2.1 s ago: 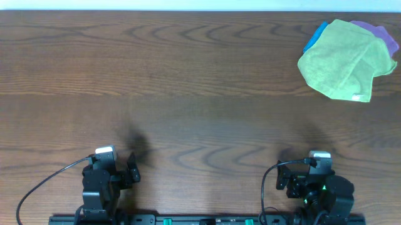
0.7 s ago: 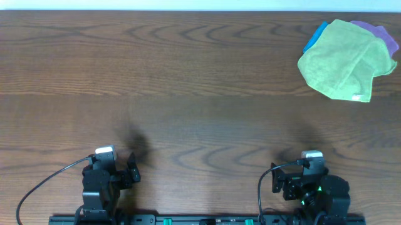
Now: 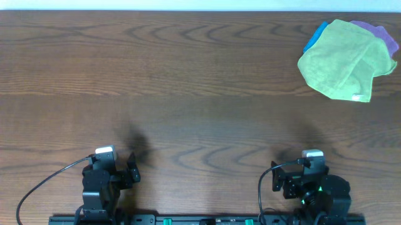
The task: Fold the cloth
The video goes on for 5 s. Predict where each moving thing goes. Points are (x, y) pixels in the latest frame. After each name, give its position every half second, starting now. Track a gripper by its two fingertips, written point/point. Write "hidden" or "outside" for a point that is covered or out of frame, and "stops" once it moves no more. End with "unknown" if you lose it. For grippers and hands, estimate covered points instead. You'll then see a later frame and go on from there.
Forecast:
light green cloth: (345, 60) (345, 60) (345, 60) (345, 60) (345, 60) (345, 60) (345, 60) (346, 60) (334, 52) (304, 30) (241, 57)
robot's right gripper: (273, 164)/(304, 161) (260, 156)/(285, 149) (306, 99)/(333, 115) (357, 109)/(372, 137) (357, 104)/(377, 119) (372, 94)/(400, 103) (365, 92)/(391, 97) (355, 93)/(363, 94) (357, 95)/(357, 95) outside (237, 46)/(237, 46)

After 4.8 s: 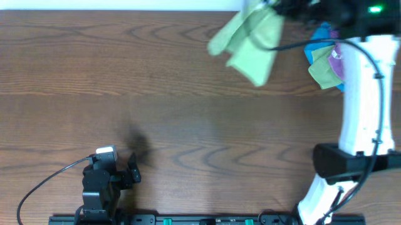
light green cloth: (251, 41) (231, 75) (228, 88) (225, 83) (221, 78) (221, 77) (221, 77) (221, 77) (240, 84) (240, 96) (236, 97)
robot's right gripper: (259, 4)/(259, 4) (226, 56)/(226, 56) (218, 69)/(218, 69) (219, 26)/(219, 26) (207, 82)/(238, 77) (213, 105)/(240, 97) (225, 96)/(244, 96) (237, 88)/(243, 89) (252, 82)/(252, 82) (214, 94)/(233, 93) (218, 105)/(248, 102)

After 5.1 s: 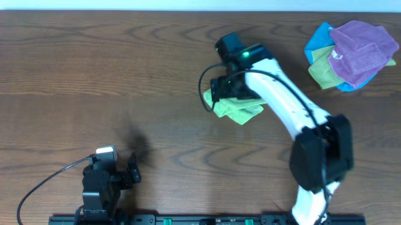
light green cloth: (236, 97) (236, 97) (236, 97) (236, 97) (236, 97) (236, 97) (232, 98) (228, 100) (223, 102) (218, 105) (212, 106)
robot's right gripper: (218, 97)/(248, 95) (240, 104)/(263, 112) (255, 99)/(267, 113) (262, 100)/(266, 107) (266, 98)/(270, 105) (264, 100)/(266, 103) (264, 92)/(264, 92) (219, 78)/(219, 78) (195, 75)/(195, 75) (180, 91)/(180, 91) (181, 97)/(181, 97)

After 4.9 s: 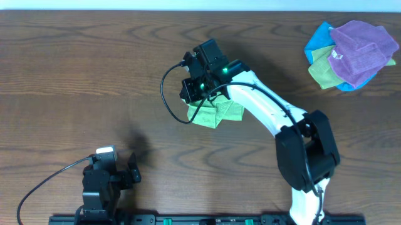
light green cloth: (214, 106) (208, 105) (202, 104) stops
robot's left gripper: (104, 158)/(133, 155) (104, 158)/(133, 155) (104, 158)/(133, 155) (104, 158)/(133, 155) (104, 158)/(133, 155) (104, 158)/(133, 155) (115, 151)/(143, 151) (119, 135)/(148, 136) (129, 110)/(157, 106) (132, 105)/(158, 101) (133, 101)/(159, 95)
robot's right gripper: (181, 96)/(181, 96) (167, 84)/(167, 84) (144, 90)/(162, 84) (165, 109)/(188, 104) (180, 109)/(202, 97) (197, 104)/(219, 87) (207, 108)/(231, 90) (217, 102)/(245, 85) (225, 101)/(253, 86) (209, 107)/(231, 98) (200, 111)/(217, 105)

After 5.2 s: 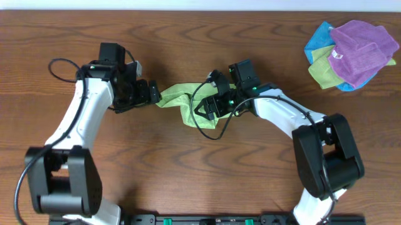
robot's left gripper: (135, 104)/(161, 98) (137, 105)/(162, 98) (138, 105)/(163, 98) (139, 105)/(164, 98) (137, 105)/(162, 97) (140, 99)/(160, 99) (142, 92)/(158, 97) (150, 99)/(161, 104) (156, 94)/(156, 94) (151, 107)/(151, 107) (146, 103)/(147, 103)
robot's right gripper: (196, 112)/(211, 105) (196, 107)/(211, 100) (202, 105)/(208, 103) (204, 106)/(208, 105) (205, 104)/(205, 104) (204, 106)/(205, 106) (204, 106)/(206, 106) (204, 106)/(206, 106) (205, 106)/(205, 106) (205, 110)/(205, 110) (206, 105)/(206, 105)

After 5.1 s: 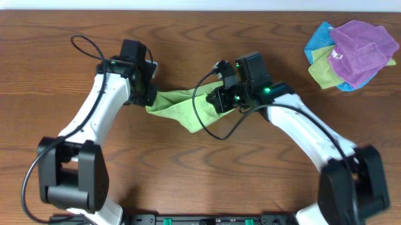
light green cloth: (192, 106) (190, 80) (195, 59) (202, 61) (198, 51) (195, 63) (196, 91) stops
robot's left gripper: (145, 99)/(146, 99) (143, 63)/(144, 63) (132, 40)/(133, 41) (149, 46)/(150, 46) (144, 41)/(145, 41) (131, 58)/(133, 57) (122, 89)/(136, 87) (133, 104)/(148, 105) (136, 90)/(149, 95) (147, 89)/(158, 92) (150, 97)/(155, 97)
robot's right gripper: (207, 99)/(207, 99) (215, 63)/(215, 63) (233, 34)/(233, 34) (239, 43)/(239, 43) (238, 35)/(238, 35) (242, 51)/(243, 50) (231, 84)/(251, 76) (227, 98)/(248, 102) (219, 96)/(240, 101) (217, 94)/(238, 97) (223, 100)/(243, 103)

